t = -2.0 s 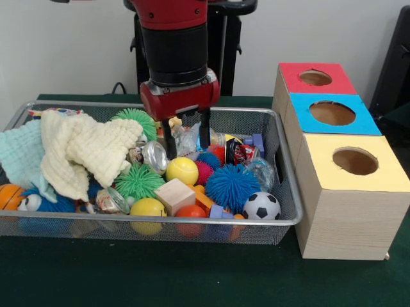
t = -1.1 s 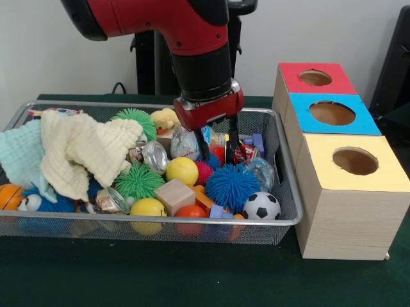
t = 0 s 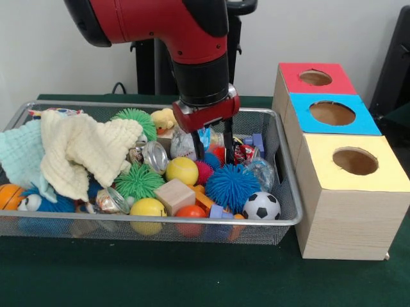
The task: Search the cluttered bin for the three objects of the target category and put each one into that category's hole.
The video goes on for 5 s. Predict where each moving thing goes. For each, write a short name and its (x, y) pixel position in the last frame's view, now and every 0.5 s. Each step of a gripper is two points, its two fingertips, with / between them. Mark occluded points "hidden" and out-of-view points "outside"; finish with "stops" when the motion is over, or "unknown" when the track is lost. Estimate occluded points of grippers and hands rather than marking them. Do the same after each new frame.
cream cloth: (86, 150) (86, 150) (86, 150) (86, 150) (86, 150) (86, 150) (76, 151) (71, 155) (64, 154) (67, 155) (71, 157)
crushed silver can: (147, 157) (147, 157) (147, 157) (147, 157) (147, 157) (146, 156) (127, 154) (123, 152) (119, 153) (123, 152) (132, 151)
gripper: (224, 150)/(205, 159) (222, 149)/(203, 157) (217, 149)/(198, 157) (209, 149)/(189, 157) (206, 151)/(187, 158) (193, 159)/(172, 165) (142, 168)/(118, 173) (76, 163)/(49, 166) (60, 159)/(33, 161) (61, 160)/(34, 162) (74, 168)/(48, 171)

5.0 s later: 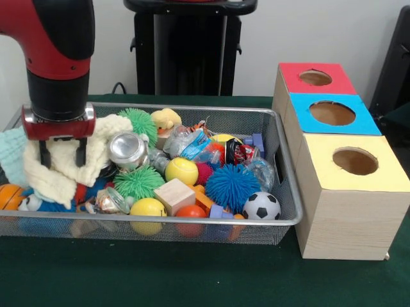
cream cloth: (70, 157) (74, 160) (74, 161) (78, 153) (93, 133) (124, 118) (161, 114) (181, 118) (185, 119) (197, 121) (222, 120)
crumpled polka-dot napkin: hidden hidden hidden hidden hidden (89, 130) (105, 134) (112, 138) (113, 138) (116, 137) (118, 136)
crushed silver can: (128, 151) (151, 151) (155, 151) stops
gripper: (72, 167)/(47, 170) (66, 172)/(66, 172) (66, 171)/(66, 171) (72, 159)/(72, 159) (108, 125)/(108, 125) (150, 98)/(150, 98) (188, 96)/(188, 96) (204, 98)/(204, 98) (207, 100)/(207, 100) (214, 100)/(214, 100) (244, 100)/(244, 100)

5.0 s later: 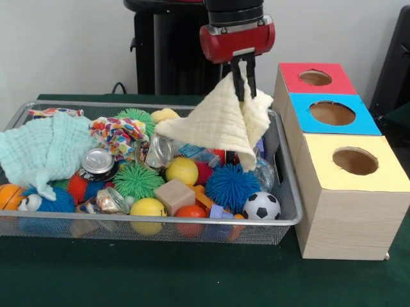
cream cloth: (222, 120) (227, 138) (223, 161) stops
crumpled polka-dot napkin: (118, 136) (118, 136) (118, 136) (118, 136) (118, 136) (118, 136) (117, 137) (114, 137) (113, 136) (113, 135) (110, 134)
gripper: (217, 100)/(217, 100) (246, 100)/(246, 100) (257, 97)/(241, 102) (246, 96)/(223, 102) (206, 102)/(183, 106) (164, 118)/(141, 121) (132, 132)/(109, 135) (120, 141)/(96, 143) (119, 141)/(96, 144) (123, 141)/(101, 144) (120, 142)/(106, 144)

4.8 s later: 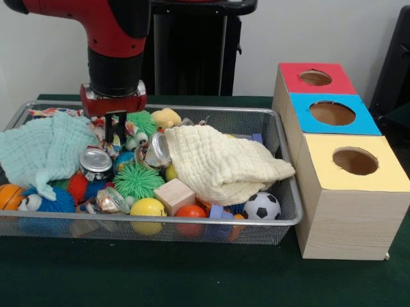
crumpled polka-dot napkin: (111, 134) (108, 134) (107, 136) (109, 129) (135, 114) (187, 105) (285, 112) (315, 117) (318, 128) (325, 147) (330, 148)
gripper: (122, 141)/(103, 144) (111, 143)/(111, 143) (105, 144)/(105, 144) (102, 142)/(102, 142) (112, 125)/(112, 125) (133, 108)/(133, 108) (226, 113)/(226, 113) (319, 117)/(319, 117) (322, 121)/(322, 121) (324, 137)/(324, 137) (329, 155)/(329, 155)

